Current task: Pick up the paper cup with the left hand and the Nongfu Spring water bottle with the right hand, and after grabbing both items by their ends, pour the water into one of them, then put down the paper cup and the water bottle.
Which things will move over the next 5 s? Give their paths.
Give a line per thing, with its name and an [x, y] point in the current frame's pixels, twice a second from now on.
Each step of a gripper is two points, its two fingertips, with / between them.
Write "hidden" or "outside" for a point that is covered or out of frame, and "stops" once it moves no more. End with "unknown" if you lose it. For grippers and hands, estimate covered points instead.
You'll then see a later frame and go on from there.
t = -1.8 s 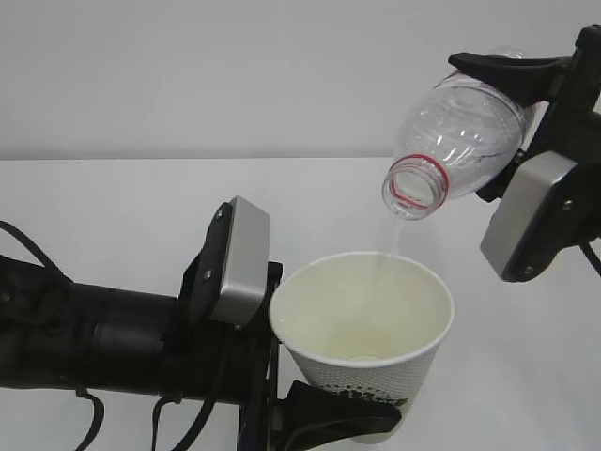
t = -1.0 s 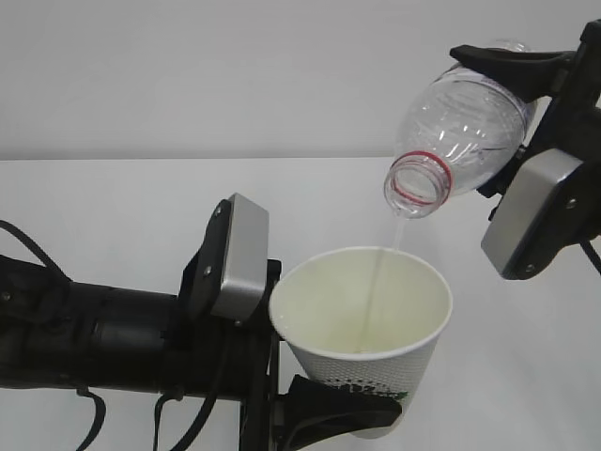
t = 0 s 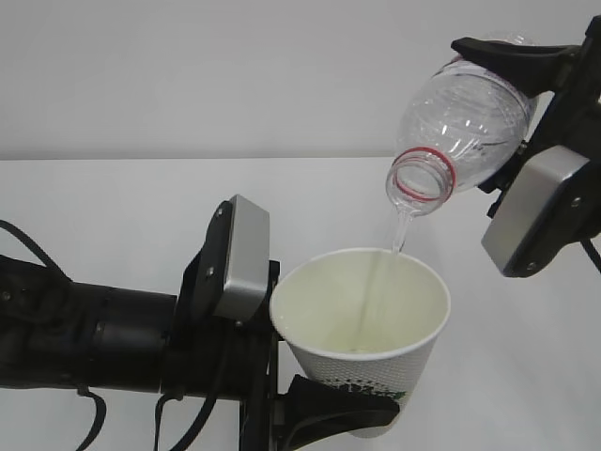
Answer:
white paper cup: [361, 340] [362, 340] [362, 340] [365, 346] [368, 352] [370, 355] stops
robot's left gripper: [376, 335]/[390, 404] [376, 336]/[391, 405] [376, 336]/[391, 405] [376, 336]/[390, 405] [382, 350]/[397, 422] stops

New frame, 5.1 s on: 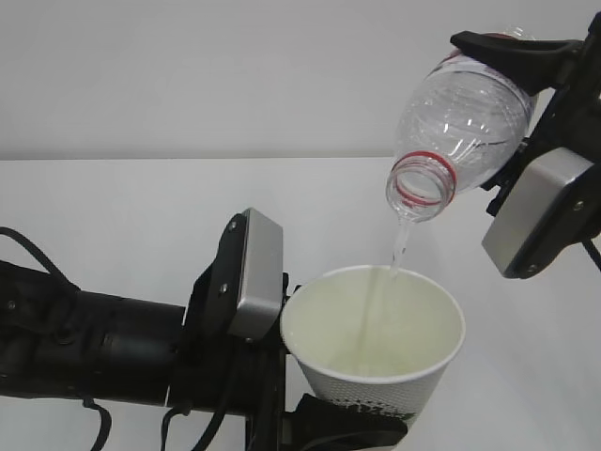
clear water bottle with red neck ring: [466, 119] [466, 119] [467, 117] [467, 117] [467, 117] [469, 114] [471, 109] [472, 106] stops
robot's right gripper: [434, 105]/[459, 45] [434, 105]/[459, 44] [434, 103]/[459, 43] [435, 103]/[460, 42] [435, 102]/[460, 42] [435, 99]/[461, 38] [437, 96]/[464, 35] [442, 90]/[471, 29] stops

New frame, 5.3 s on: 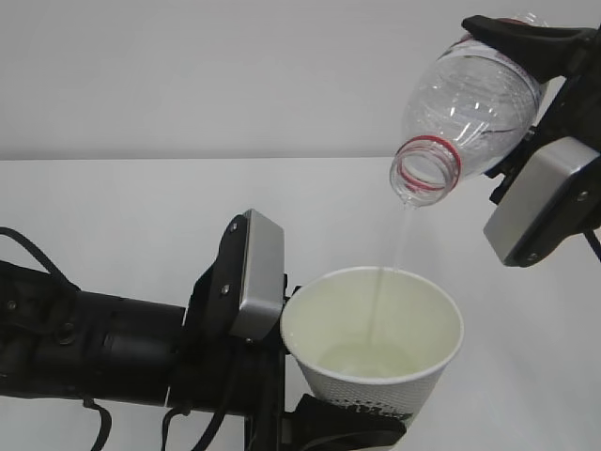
white paper cup: [372, 359] [372, 359] [372, 359] [372, 358] [371, 350] [371, 349] [371, 348] [370, 346] [369, 344] [369, 344] [375, 339]
robot's left gripper: [382, 353]/[397, 425] [382, 353]/[397, 425] [382, 353]/[397, 425] [382, 353]/[397, 425] [381, 346]/[398, 415] [381, 345]/[398, 414] [381, 345]/[398, 414] [380, 342]/[397, 410] [378, 339]/[397, 405] [378, 339]/[397, 405] [384, 334]/[402, 401]

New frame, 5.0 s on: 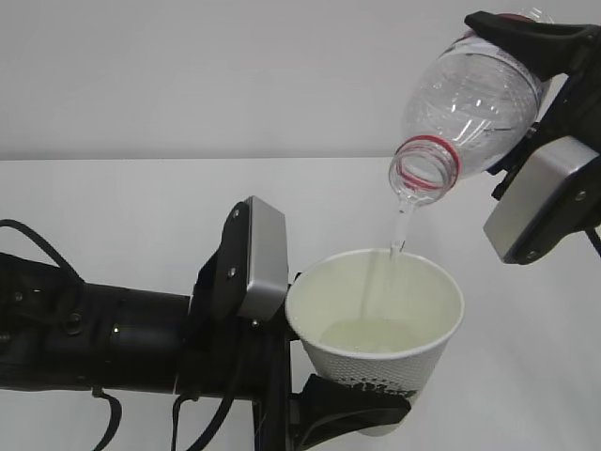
robot's left gripper: [384, 334]/[402, 401] [385, 340]/[402, 409] [386, 345]/[401, 415] stops

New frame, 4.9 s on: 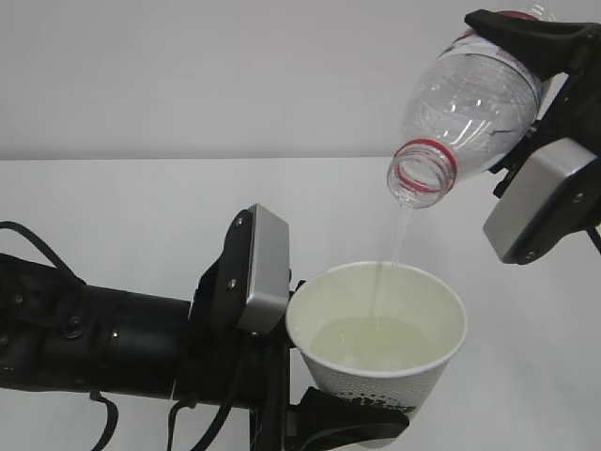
clear water bottle with red neck ring: [474, 102] [474, 102] [474, 102] [474, 103] [473, 102] [474, 99] [480, 92] [490, 78] [507, 56] [520, 47] [532, 42]
robot's left gripper: [386, 345]/[401, 416] [386, 345]/[401, 416] [386, 345]/[401, 416] [383, 339]/[400, 407] [379, 337]/[397, 404] [382, 337]/[399, 404] [382, 337]/[399, 404] [382, 337]/[399, 404] [376, 339]/[394, 405] stops
robot's right gripper: [447, 83]/[475, 23] [447, 83]/[475, 23] [447, 84]/[474, 23] [447, 84]/[474, 23] [443, 85]/[470, 25] [438, 89]/[469, 27] [434, 91]/[470, 28] [432, 91]/[471, 29] [438, 82]/[482, 24] [448, 72]/[497, 21] [452, 70]/[501, 27]

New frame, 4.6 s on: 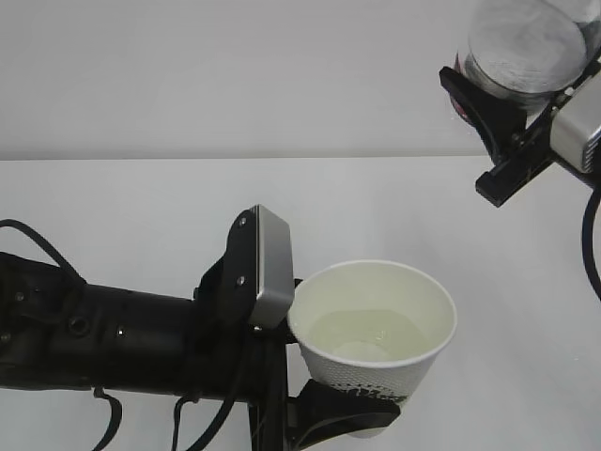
clear water bottle with red neck ring: [524, 45] [536, 41] [545, 50] [553, 55] [557, 80] [567, 94] [575, 115] [582, 137] [590, 160] [574, 160] [549, 155]
robot's right gripper: [450, 74]/[499, 26] [454, 68]/[503, 27] [482, 70]/[532, 42] [485, 73]/[534, 53] [494, 99]/[540, 85] [511, 112]/[558, 104] [529, 152]/[577, 146] [538, 183]/[586, 179] [549, 177]/[599, 172] [528, 184]/[576, 178] [505, 180]/[549, 174]

